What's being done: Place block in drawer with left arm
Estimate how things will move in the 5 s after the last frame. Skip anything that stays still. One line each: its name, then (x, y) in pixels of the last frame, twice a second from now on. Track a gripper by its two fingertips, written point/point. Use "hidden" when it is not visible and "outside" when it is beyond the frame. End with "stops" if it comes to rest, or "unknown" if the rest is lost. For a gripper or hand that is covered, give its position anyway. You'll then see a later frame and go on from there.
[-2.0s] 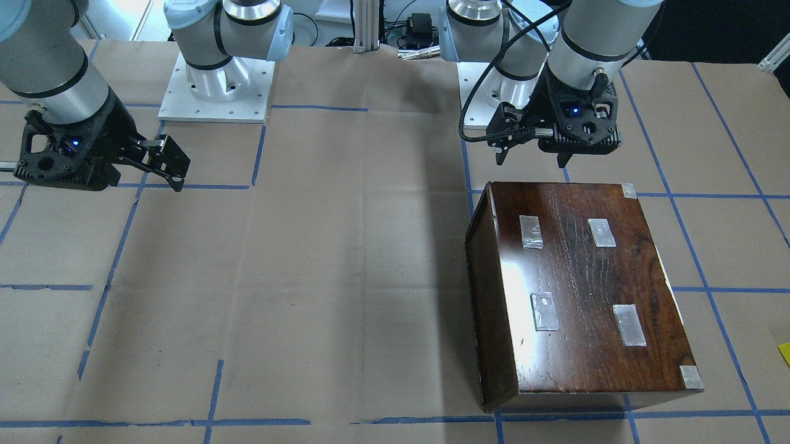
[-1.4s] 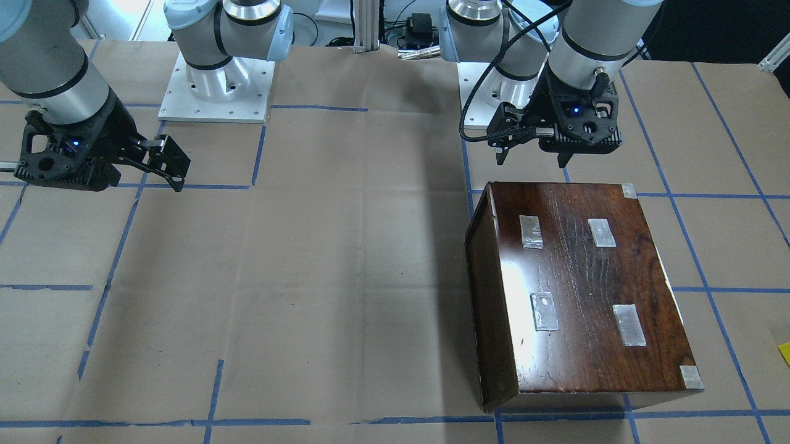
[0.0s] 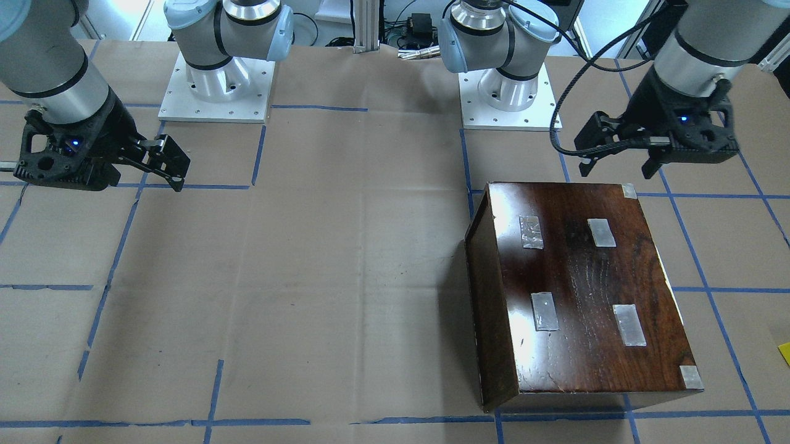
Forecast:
robot's left gripper: (637, 175)/(580, 173) (714, 186)/(659, 183) (748, 216)/(695, 213) (737, 251)/(688, 247) (727, 269)/(681, 264) (716, 274)/(672, 270) (711, 284)/(669, 279) (707, 286)/(665, 280) stops

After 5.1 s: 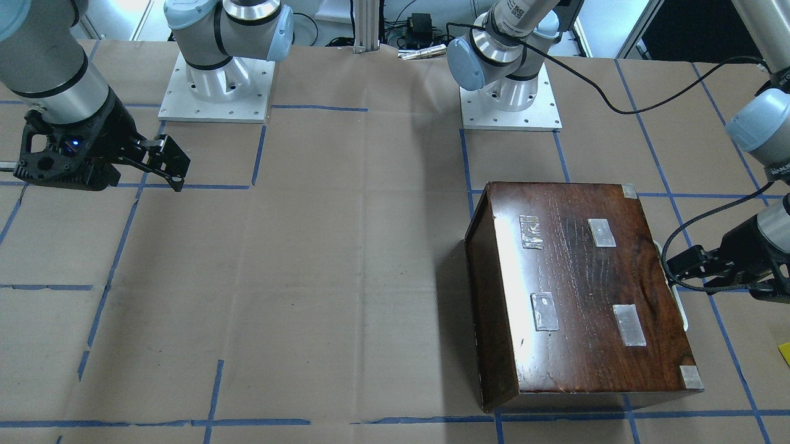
light wooden drawer: (600, 295) (611, 295) (623, 295) (634, 295) (643, 295) (652, 296) (658, 297) (664, 297) stops
robot's left gripper: (703, 290)/(662, 285) (712, 288)/(672, 284) (721, 285)/(681, 282) (732, 281)/(691, 280) (744, 279)/(703, 279) (752, 276)/(711, 277) (760, 277)/(719, 278) (773, 279)/(731, 281) (786, 269)/(743, 273) outside outside

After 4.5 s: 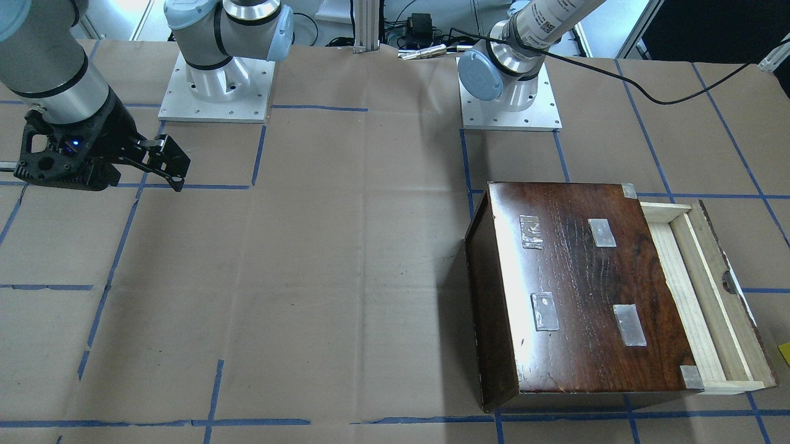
robot's left gripper: outside outside outside outside outside outside outside outside outside outside outside/(783, 267)

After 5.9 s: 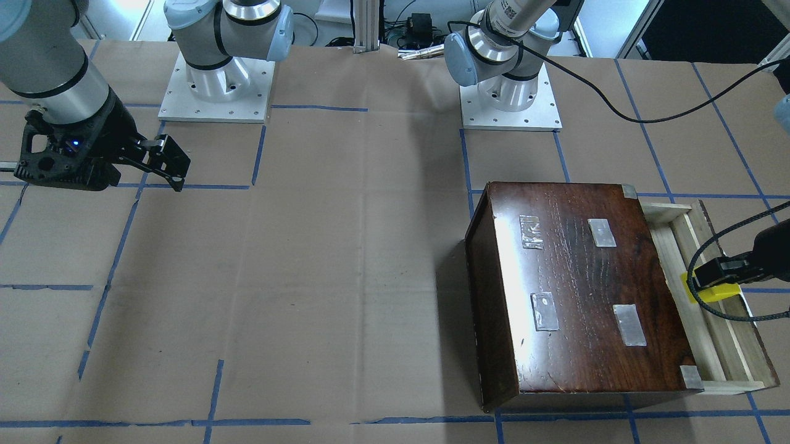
yellow block: (711, 286) (699, 286) (687, 285) stops
robot's left gripper: (718, 283)/(692, 286) (712, 294)/(687, 296) (727, 292)/(684, 296) (747, 277)/(699, 281) (756, 257)/(707, 261) (760, 240)/(710, 246) (699, 210)/(645, 218) (603, 200)/(546, 207) (566, 188)/(510, 194) (552, 183)/(496, 187) (559, 179)/(501, 182)

